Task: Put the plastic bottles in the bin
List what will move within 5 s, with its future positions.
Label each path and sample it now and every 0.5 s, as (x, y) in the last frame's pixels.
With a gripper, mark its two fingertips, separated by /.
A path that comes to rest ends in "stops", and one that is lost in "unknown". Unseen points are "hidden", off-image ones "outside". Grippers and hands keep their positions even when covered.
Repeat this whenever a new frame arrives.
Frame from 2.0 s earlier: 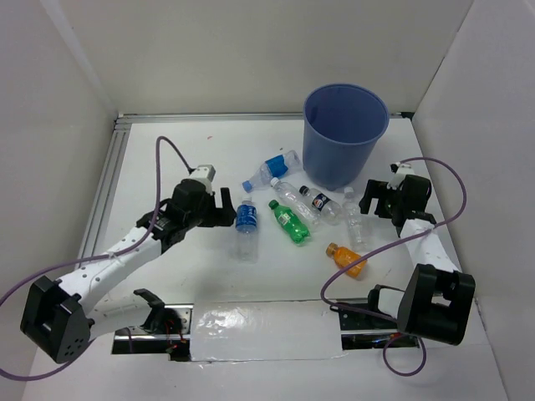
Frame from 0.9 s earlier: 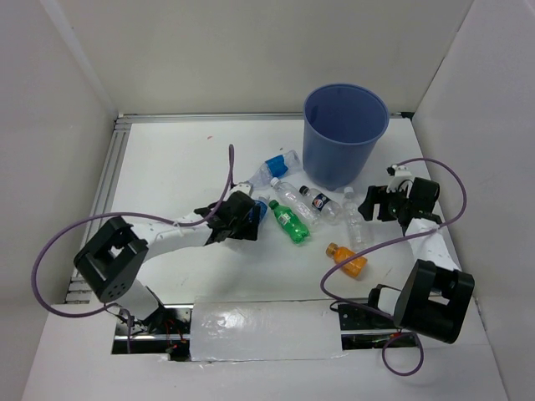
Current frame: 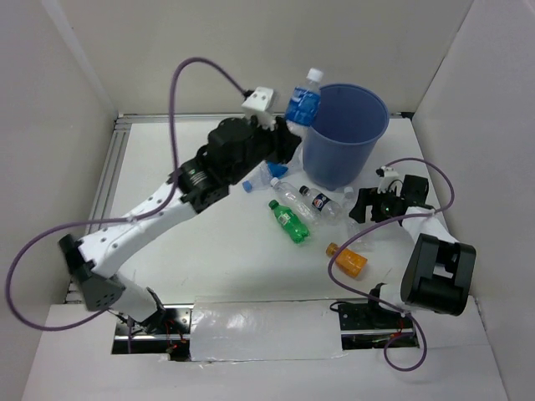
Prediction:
blue-label bottle with white cap: (299, 114) (333, 96) (337, 92) (340, 98) (339, 139) (339, 140) hidden (339, 140) hidden (336, 149) hidden
clear bottle with blue-white cap: (354, 219) (354, 219) (354, 219) (354, 219) (354, 219) (357, 209) (344, 129) (344, 105) hidden hidden hidden
green bottle: (290, 222) (290, 222) (290, 222) (290, 222) (290, 222) (290, 222) (290, 222) (290, 222) (292, 222) (287, 219) (295, 188)
Pepsi bottle with black cap: (323, 205) (323, 205) (323, 205) (323, 205) (323, 205) (323, 205) (323, 205) (323, 205) (329, 198) (332, 202) (331, 212)
blue bin: (344, 135) (347, 132) (347, 132) (345, 132) (348, 131) (348, 131) (348, 131) (348, 131) (348, 131) (352, 148) (361, 182)
robot's left gripper: (286, 133)/(302, 138) (323, 110)/(337, 111) (330, 103)/(343, 103) (326, 112)/(347, 113) (307, 100)/(336, 105) (248, 183)/(274, 182) (265, 217)/(286, 206) (271, 228)/(293, 218) (286, 225)/(299, 219) (279, 223)/(293, 222) (288, 194)/(303, 194)
robot's right gripper: (350, 214)/(371, 211) (348, 215)/(368, 211) (347, 217)/(368, 213) (346, 217)/(366, 213) (348, 217)/(358, 214) (348, 213)/(356, 203) (337, 141)/(342, 125) (334, 102)/(347, 74) (332, 152)/(345, 129) (337, 216)/(348, 196) (343, 210)/(357, 190)

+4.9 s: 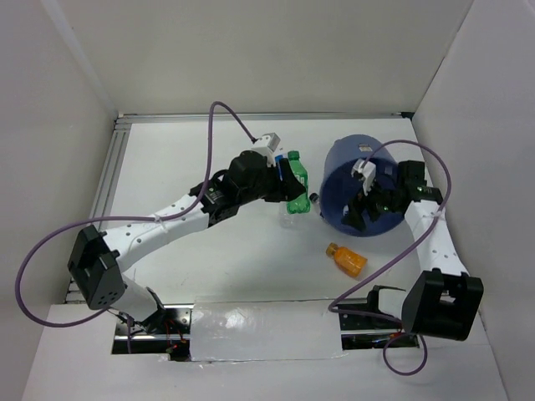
clear bottle with blue-white cap: hidden (356, 180) (376, 162) (386, 157) hidden hidden hidden hidden (389, 158) hidden hidden
green bottle: (297, 184) (290, 198) (289, 199) (324, 145) (350, 108) (357, 102) (365, 121) (376, 140) (380, 141) (383, 145) (384, 146)
blue bin: (362, 185) (362, 167) (381, 140) (385, 136) (384, 135) (384, 134) (383, 134) (383, 136) (382, 139) stops
robot's left gripper: (290, 188)/(305, 189) (282, 204)/(297, 205) (283, 203)/(297, 203) (311, 161)/(325, 162) (350, 100)/(364, 99) (350, 106)/(362, 102) (346, 107)/(366, 100) (274, 112)/(298, 111) (253, 199)/(275, 207) (258, 202)/(280, 211) (252, 211)/(275, 220)
robot's right gripper: (342, 220)/(355, 201) (354, 179)/(372, 163) (376, 147)/(399, 137) (373, 131)/(392, 119) (390, 101)/(422, 85) (386, 118)/(416, 105) (381, 128)/(411, 114) (375, 133)/(395, 114) (357, 134)/(374, 113) (354, 130)/(373, 109) (346, 146)/(359, 133)

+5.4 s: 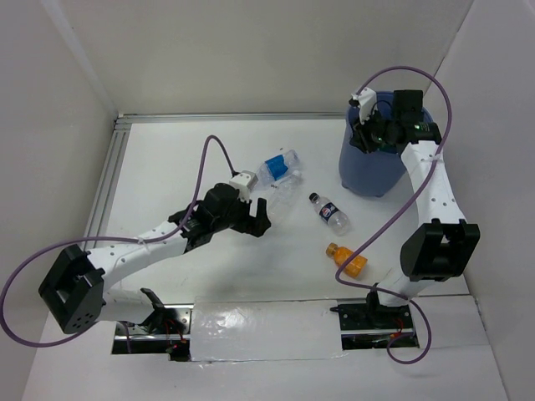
green bottle: (383, 146) hidden hidden (355, 145) (354, 145) (354, 145) (354, 145) hidden hidden (354, 145) (354, 145)
Pepsi bottle with black cap: (331, 214) (331, 214) (331, 214) (331, 214) (331, 214) (331, 214) (328, 212) (313, 179) (314, 133) (353, 139) (366, 152)
blue bin: (382, 143) (371, 143) (363, 143) stops
robot's left gripper: (247, 214)/(270, 223) (245, 215)/(268, 224) (243, 215)/(266, 224) (247, 199)/(270, 208) (233, 208)/(257, 217) (233, 217)/(256, 224) (255, 229)/(277, 241) (264, 241)/(282, 263) (286, 238)/(298, 267) (334, 231)/(336, 262) (350, 249)/(343, 276)
robot's right gripper: (350, 143)/(354, 139) (346, 145)/(347, 143) (337, 152)/(344, 142) (340, 149)/(358, 123) (312, 200)/(319, 181) (324, 224)/(340, 203) (322, 228)/(336, 212) (309, 230)/(316, 216) (316, 140)/(329, 123) (360, 128)/(388, 113) (385, 143)/(414, 133)

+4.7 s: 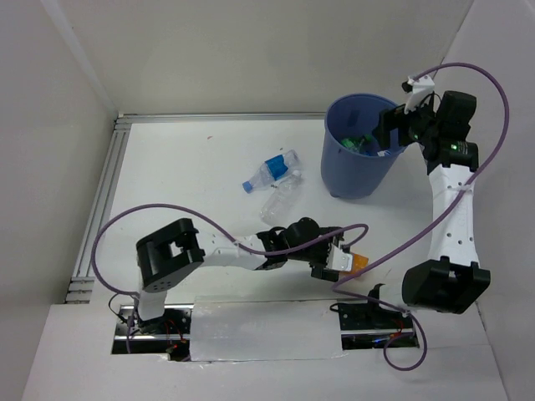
orange bottle: (349, 261) (351, 258) (338, 259) (323, 154) (349, 139) (351, 141) (343, 138) stops
clear bottle with white cap: (280, 200) (280, 200) (280, 200) (280, 200) (280, 200) (280, 200) (280, 200) (278, 198) (300, 163) (334, 111) (370, 117)
robot's left gripper: (344, 241)/(340, 271) (357, 247)/(350, 274) (340, 251)/(336, 270) (321, 143)/(330, 160) (343, 109)/(363, 122) (298, 105)/(321, 114) (210, 196)/(232, 194) (204, 201)/(227, 200) (219, 185)/(238, 192) (255, 168)/(269, 180) (267, 175)/(276, 182)
robot's right gripper: (374, 131)/(403, 119) (382, 155)/(410, 146) (388, 161)/(416, 157) (396, 160)/(412, 155) (360, 191)/(379, 173) (322, 213)/(327, 184) (294, 212)/(285, 186) (280, 208)/(268, 193) (259, 188)/(254, 174) (322, 105)/(330, 91) (350, 120)/(370, 100)

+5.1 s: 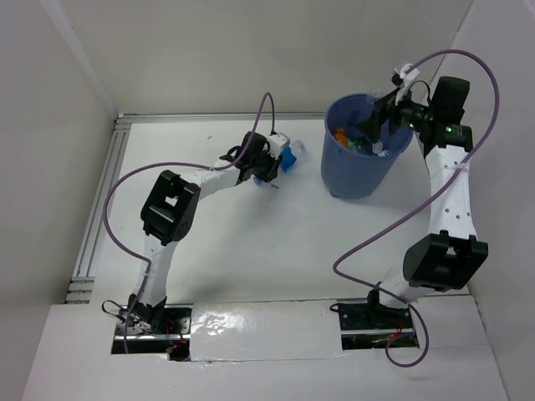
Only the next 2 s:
clear bottle with white cap: (376, 119) (375, 142) stops
blue-label bottle with blue cap: (282, 162) (286, 144) (349, 86) (363, 94) (368, 116)
robot's left gripper: (270, 171)/(275, 175) (270, 161)/(270, 161) (327, 102)/(327, 102) (349, 102)/(354, 104) (336, 106)/(357, 114)
robot's right gripper: (354, 124)/(373, 103) (375, 141)/(392, 123) (381, 155)/(401, 137) (375, 180)/(392, 164) (376, 180)/(395, 167)

